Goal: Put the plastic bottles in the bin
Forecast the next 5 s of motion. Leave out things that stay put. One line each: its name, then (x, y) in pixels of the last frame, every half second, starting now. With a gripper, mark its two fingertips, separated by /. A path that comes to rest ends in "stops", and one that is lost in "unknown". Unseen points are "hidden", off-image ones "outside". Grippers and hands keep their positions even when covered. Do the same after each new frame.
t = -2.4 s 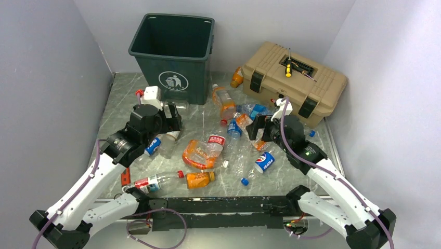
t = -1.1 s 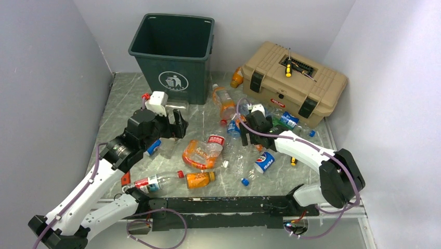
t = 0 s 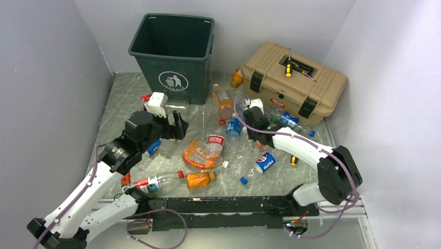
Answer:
orange-label bottle with white cap: (252, 131) (249, 121) (233, 136) (223, 142) (221, 143) (219, 144) (212, 128) (192, 69) (172, 19) (160, 39) hidden
robot's left gripper: (168, 119)/(188, 123) (174, 119)/(192, 126) (203, 107)/(214, 120) (223, 117)/(227, 132) (224, 121)/(228, 131) (224, 124)/(226, 128) (211, 105)/(214, 111) (173, 17)/(181, 20) outside (147, 17)/(154, 17) (136, 18)/(160, 16)
robot's right gripper: (252, 132)/(258, 131) (243, 129)/(248, 126) (228, 146)/(230, 142) (221, 152)/(222, 148) (218, 155)/(219, 151) (217, 162)/(222, 147) (235, 149)/(244, 136) (249, 141)/(262, 134) (248, 149)/(261, 142) stops

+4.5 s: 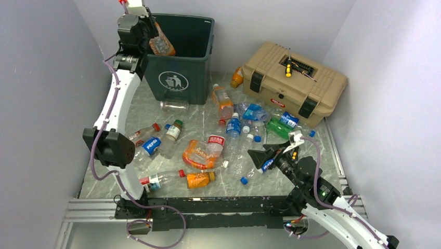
red-label water bottle with red cap: (216, 141) (216, 141) (216, 141) (216, 141) (216, 141) (216, 140) (219, 130) (223, 136) (218, 136) stops
robot's left gripper: (146, 18)/(153, 18) (136, 17)/(161, 16) (149, 79)/(173, 81) (173, 125)/(190, 127) (171, 125)/(189, 127) (171, 126)/(189, 127) (171, 126)/(188, 127) (175, 117)/(191, 120) (201, 109)/(209, 112) (206, 111)/(212, 114) (213, 115)/(215, 116)
robot's right gripper: (249, 150)/(263, 145) (249, 148)/(264, 143) (246, 140)/(265, 138) (224, 145)/(240, 146) (214, 141)/(227, 148) (211, 141)/(221, 148) (217, 139)/(223, 141) (228, 153)/(233, 148) (221, 155)/(227, 148) (219, 153)/(225, 147) (217, 156)/(228, 145)

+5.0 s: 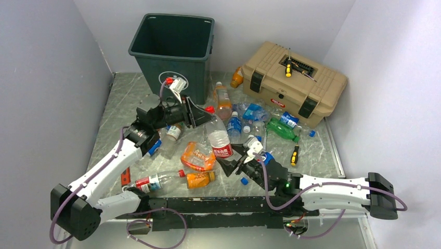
red-label water bottle with red cap: (218, 135) (208, 110) (183, 52) (162, 28) (158, 34) hidden hidden hidden hidden hidden hidden
robot's left gripper: (213, 115)/(215, 116) (200, 87)/(204, 91) (163, 11)/(173, 14) (139, 9)/(147, 8) (144, 8)/(151, 8) (139, 20)/(162, 21) (139, 45)/(162, 50) (172, 123)/(188, 124) stops
robot's right gripper: (216, 157)/(229, 145) (215, 163)/(229, 146) (226, 158)/(243, 146) (236, 155)/(253, 147) (236, 159)/(253, 151) (238, 157)/(256, 149) (234, 149)/(255, 143) (237, 147)/(255, 148) (235, 157)/(253, 159) (239, 161)/(255, 162) (242, 158)/(252, 159)

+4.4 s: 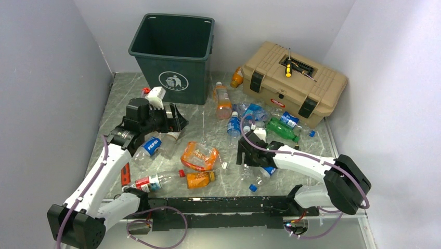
clear unlabelled bottle: (247, 158) (239, 150) (231, 143) (224, 139) (217, 141) (210, 142) (206, 143) (204, 140) (187, 85) (164, 41) (153, 39)
robot's left gripper: (171, 122)/(188, 122) (171, 122)/(188, 122) (173, 115)/(189, 115) (189, 101)/(198, 113) (196, 114)/(202, 129) (201, 120)/(204, 132) (202, 124)/(204, 130) (201, 124)/(203, 129) (182, 82)/(187, 87) outside/(156, 2) (144, 21)/(151, 21)
robot's right gripper: (239, 161)/(255, 162) (242, 159)/(251, 160) (231, 147)/(239, 141) (216, 147)/(223, 139) (208, 153)/(215, 144) (201, 154)/(209, 145) (200, 155)/(207, 146) (189, 154)/(206, 138) (222, 142)/(243, 133) (237, 150)/(257, 144) (238, 154)/(258, 147)

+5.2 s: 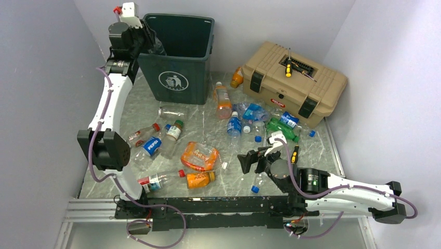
blue-label bottle with white cap: (234, 131) (234, 131) (234, 131) (234, 131) (234, 131) (234, 131) (235, 130) (234, 132) (230, 136) (226, 136) (222, 136)
robot's left gripper: (148, 33)/(155, 33) (147, 43)/(167, 42) (143, 52)/(166, 54) (181, 127)/(197, 131) (183, 128)/(198, 133) (183, 128)/(199, 132) (183, 128)/(198, 132) (179, 126)/(195, 129) (191, 111)/(202, 121) (208, 108)/(214, 117) (219, 111)/(223, 119)
robot's right gripper: (238, 154)/(258, 148) (238, 156)/(258, 149) (237, 153)/(258, 147) (242, 145)/(263, 146) (232, 146)/(251, 147) (227, 142)/(245, 143) (229, 145)/(242, 145) (223, 146)/(235, 142) (225, 157)/(234, 149) (218, 155)/(226, 146) (216, 158)/(224, 148)

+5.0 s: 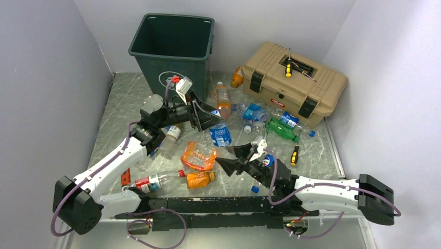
blue-label bottle with white cap: (221, 136) (218, 134) (208, 119) (193, 73) (170, 23) (169, 25) (181, 43) (194, 52) hidden hidden hidden
robot's left gripper: (220, 111)/(223, 119) (223, 116)/(224, 120) (207, 96)/(211, 101) (182, 52)/(190, 57) outside (146, 7)/(151, 5) (176, 21)/(181, 22) (182, 38)/(198, 42) (155, 24)/(178, 28) (144, 102)/(167, 105) (165, 120)/(182, 124)
robot's right gripper: (216, 158)/(224, 148) (213, 158)/(225, 146) (217, 152)/(232, 140) (237, 150)/(252, 142) (237, 156)/(253, 147) (237, 158)/(252, 149) (233, 161)/(249, 152) (233, 160)/(250, 151) (234, 157)/(252, 148) (230, 158)/(249, 152) (222, 161)/(238, 155)

